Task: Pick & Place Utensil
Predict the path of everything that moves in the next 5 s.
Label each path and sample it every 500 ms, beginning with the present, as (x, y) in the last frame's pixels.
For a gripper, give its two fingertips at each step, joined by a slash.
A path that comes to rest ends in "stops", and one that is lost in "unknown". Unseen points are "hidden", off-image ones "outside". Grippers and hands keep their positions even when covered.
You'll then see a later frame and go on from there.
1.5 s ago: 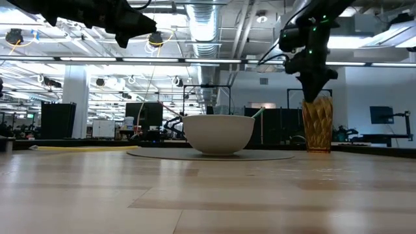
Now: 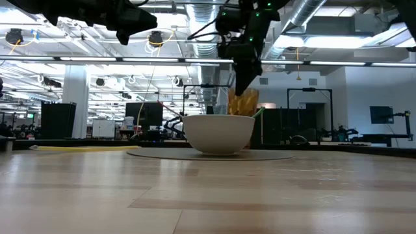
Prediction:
yellow wrapped straw: (85, 149) (85, 149) (85, 149) (85, 149) (85, 149) (85, 149) (85, 149) (85, 149) (85, 149) (99, 131) (134, 85)
robot's left gripper: (157, 24)/(156, 20) (157, 25)/(156, 21) (157, 25)/(156, 21) (156, 28)/(155, 24) (146, 60)/(147, 59) (100, 104)/(102, 102) (69, 123)/(72, 122) (56, 146)/(60, 147) (64, 137)/(68, 137) (47, 152)/(50, 152) (90, 128)/(90, 128)
robot's right gripper: (237, 96)/(237, 96) (242, 103)/(243, 103) (242, 97)/(243, 97) (238, 51)/(239, 53) (257, 11)/(258, 14) (274, 54)/(275, 57) (270, 56)/(271, 59) (264, 48)/(264, 51) (248, 67)/(249, 69) (236, 74)/(237, 76) (230, 66)/(231, 68)

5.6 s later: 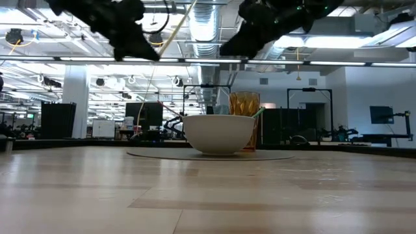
yellow wrapped straw: (183, 19) (194, 24) (196, 25) (196, 25) (196, 31) (214, 38) (241, 44) (245, 63) (250, 83) (261, 72) (255, 98)
robot's left gripper: (159, 59)/(159, 59) (176, 65)/(176, 65) (177, 63)/(177, 63) (178, 62)/(178, 62) (177, 63)/(178, 63) (174, 66)/(176, 65) (174, 66)/(176, 65) (174, 66)/(176, 65) (174, 67)/(177, 65) (167, 54)/(170, 52) (163, 39)/(166, 36)
robot's right gripper: (220, 49)/(220, 52) (200, 36)/(199, 40) (196, 18)/(195, 22) (196, 16)/(195, 19) (196, 19)/(196, 19) (203, 49)/(204, 49) (247, 48)/(247, 48) (242, 73)/(242, 73) (241, 61)/(242, 61) (256, 21)/(257, 22) (248, 44)/(249, 45)

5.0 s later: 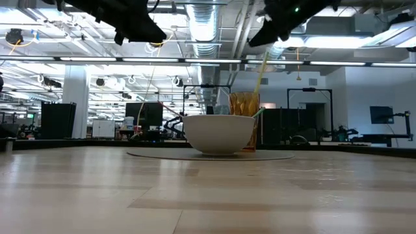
robot's left gripper: (163, 39)/(166, 36) (137, 19)/(139, 16) (110, 26)/(111, 22) (110, 45)/(109, 41) (109, 51)/(105, 46) (111, 60)/(108, 56) stops
robot's right gripper: (248, 44)/(249, 45) (290, 4)/(291, 6) outside/(319, 2) (333, 29)/(327, 32) (341, 41)/(335, 45) (336, 50)/(331, 53) stops

